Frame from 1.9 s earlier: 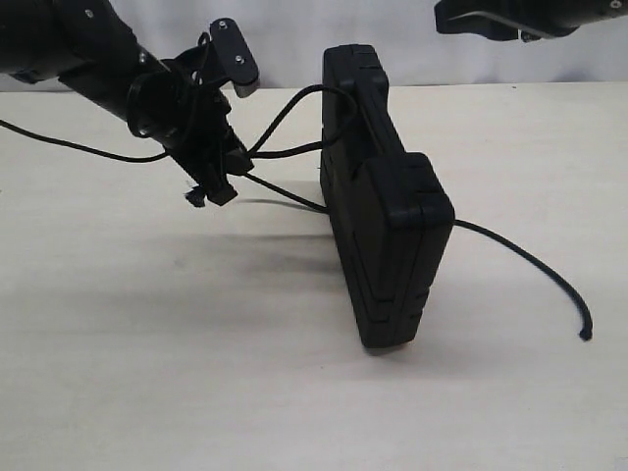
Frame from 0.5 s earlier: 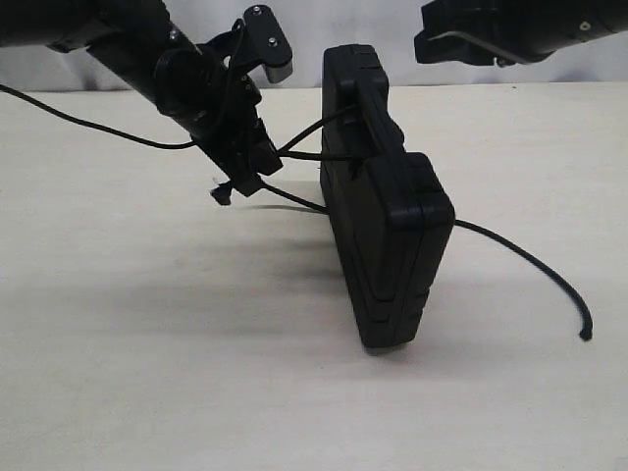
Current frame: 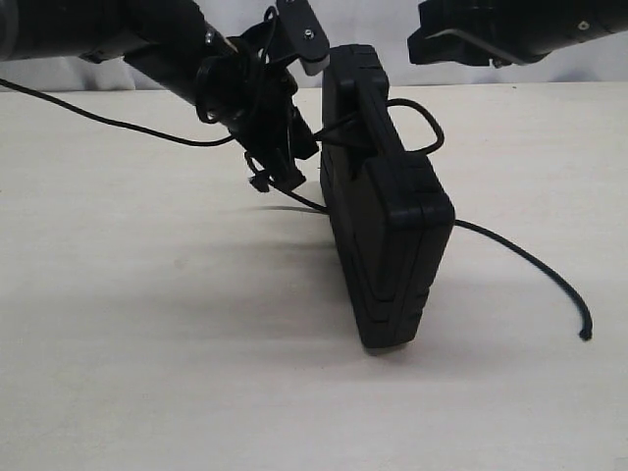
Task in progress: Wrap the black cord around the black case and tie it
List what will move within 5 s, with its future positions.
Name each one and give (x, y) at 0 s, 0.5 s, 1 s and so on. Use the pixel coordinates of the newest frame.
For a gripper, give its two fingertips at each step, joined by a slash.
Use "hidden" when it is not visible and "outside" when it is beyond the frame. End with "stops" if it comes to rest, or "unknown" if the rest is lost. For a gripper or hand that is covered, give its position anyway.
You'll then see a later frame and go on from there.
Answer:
black plastic case: (381, 199) (381, 199) (381, 199) (381, 199) (381, 199) (376, 199) (363, 200) (348, 200) (323, 208) (296, 220) (287, 258)
black cord: (397, 192) (408, 191) (409, 191) (410, 191) (413, 189) (419, 184) (427, 183) (434, 182) (422, 181) (401, 187) (374, 207)
robot's left gripper: (308, 144)/(313, 154) (333, 136)/(338, 146) (334, 136)/(340, 146) (334, 136)/(340, 146) (327, 79)/(345, 116) (389, 56)/(413, 90) (398, 86)/(420, 120) (393, 119)/(397, 129) (365, 119)/(365, 119) (324, 92)/(324, 92) (309, 110)/(309, 110)
robot's right gripper: (406, 54)/(430, 53) (434, 72)/(472, 68) (434, 136)/(483, 130) (447, 134)/(455, 133) (453, 122)/(457, 121) (478, 105)/(482, 104) (527, 101)/(532, 99) (530, 104)/(535, 102) (501, 104)/(505, 103) (447, 103)/(452, 103) (361, 141)/(364, 140)

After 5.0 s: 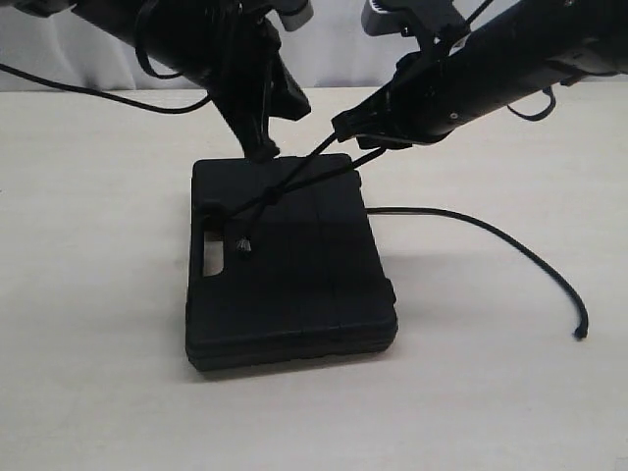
black cord: (373, 209) (373, 209) (373, 209) (371, 208) (371, 208) (371, 208) (371, 211) (347, 208) (325, 199) (320, 195) (316, 191)
robot's left gripper: (307, 115)/(307, 115) (313, 133)/(324, 166) (328, 132)/(332, 138) (326, 143)/(327, 145) (326, 142)/(327, 144) (329, 145)/(330, 146) (330, 142)/(331, 144) (331, 148)/(332, 149) (335, 166)/(335, 167) (348, 167)/(349, 168) (348, 152)/(349, 154)
robot's right gripper: (361, 140)/(364, 139) (362, 135)/(365, 134) (358, 131)/(368, 129) (437, 87)/(494, 79) (540, 245)/(595, 233) (561, 283)/(605, 277) (564, 298)/(568, 297) (534, 317)/(538, 317) (409, 199)/(411, 201) (403, 145)/(405, 147) (372, 123)/(374, 126)

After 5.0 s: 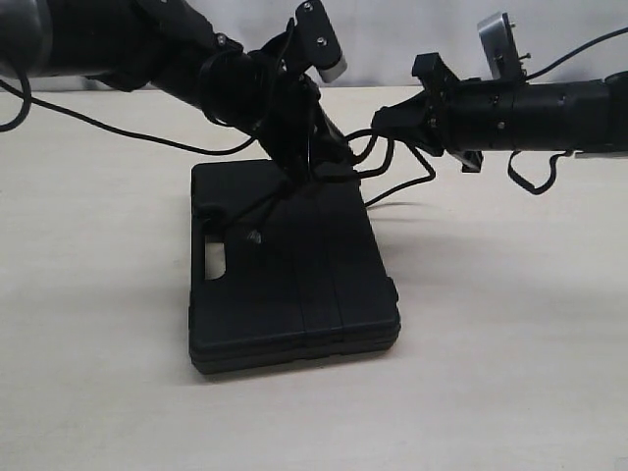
black cord: (316, 190) (314, 194) (313, 199) (312, 199) (311, 198) (310, 196) (310, 202) stops
robot's left gripper: (348, 153)/(349, 155) (341, 135)/(355, 169) (324, 160)/(328, 209) (351, 124)/(364, 175) (332, 145)/(324, 201) (335, 100)/(345, 155) (326, 126)/(328, 182) (320, 103)/(326, 162) (333, 171)/(345, 204) (334, 198)/(348, 227) (347, 157)/(367, 183)
robot's right gripper: (372, 123)/(374, 126) (367, 122)/(369, 125) (369, 123)/(371, 126) (361, 124)/(362, 127) (366, 129)/(368, 132) (357, 127)/(358, 130) (358, 134)/(360, 137) stops

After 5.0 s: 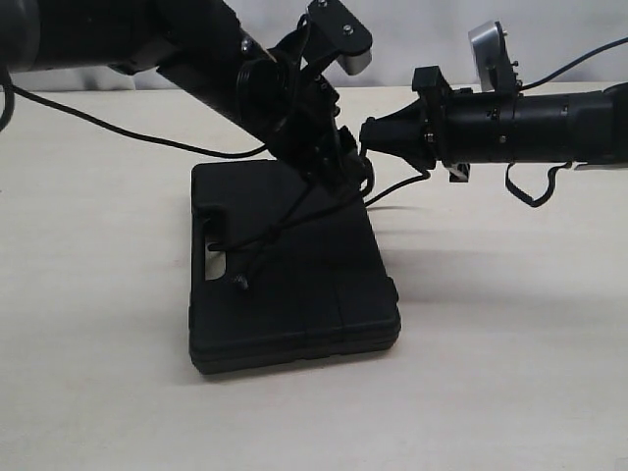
black plastic case: (291, 264) (291, 264) (291, 264) (291, 264) (292, 264) (295, 264) (295, 264) (288, 267) (260, 278) (253, 281) (247, 282)
black cord: (310, 204) (308, 206) (306, 207) (304, 204) (311, 201) (320, 194) (317, 187) (310, 172) (293, 170) (288, 170) (278, 171)
robot's left gripper: (347, 157)/(367, 183) (346, 182)/(348, 184) (328, 172)/(329, 174) (327, 161)/(328, 164) (326, 174)/(327, 176) (325, 170)/(326, 172) (317, 90)/(318, 92) outside outside outside outside
robot's right gripper: (359, 136)/(360, 139) (358, 136)/(360, 139) (349, 141)/(372, 162) (319, 192)/(355, 187) (359, 161)/(363, 160) (387, 150)/(392, 149) (383, 169)/(417, 160) (371, 145)/(417, 134) (359, 197)/(373, 193) (329, 135)/(365, 122) (294, 161)/(326, 150)

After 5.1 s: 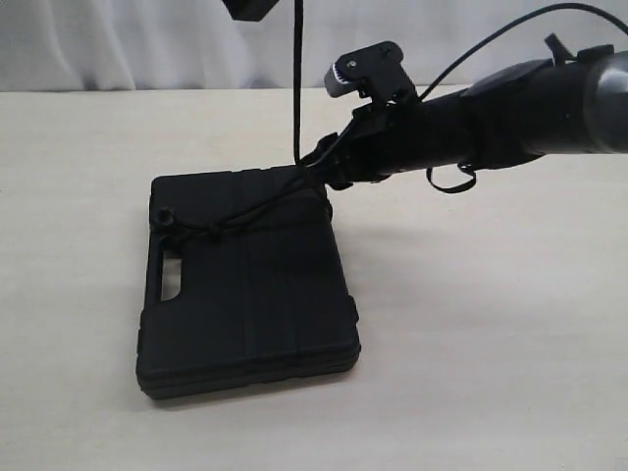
black plastic case: (246, 282) (246, 282) (246, 282) (246, 282) (246, 282) (249, 281) (264, 279) (280, 277) stops
black cord: (276, 172) (281, 171) (282, 174) (285, 175) (291, 179) (301, 184) (331, 195) (360, 206) (376, 204) (392, 201) (397, 200)
robot's right gripper: (298, 170)/(330, 157) (291, 169)/(326, 144) (322, 204)/(338, 194) (318, 191)/(348, 172) (284, 67)/(326, 43) (331, 46)/(336, 44) (510, 88)/(525, 85) (477, 104)/(551, 90) outside outside outside

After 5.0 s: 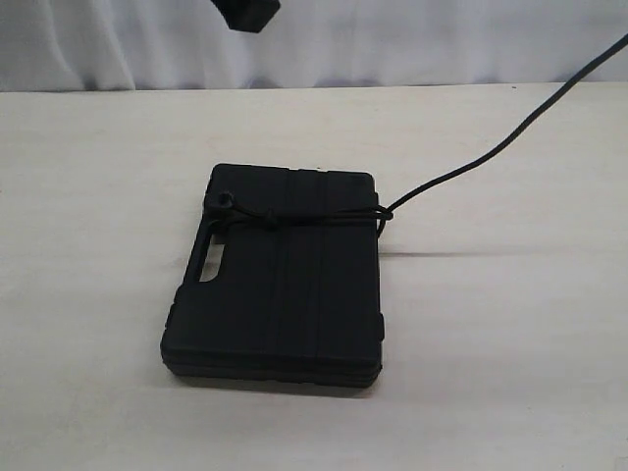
black cord: (397, 200) (399, 209) (401, 218) (402, 224) stops
robot's left gripper: outside (288, 65)/(288, 65) (288, 76)/(288, 76) outside outside outside outside outside outside outside outside
robot's right gripper: outside (530, 192)/(534, 191) (521, 183)/(525, 183) outside outside outside outside stops

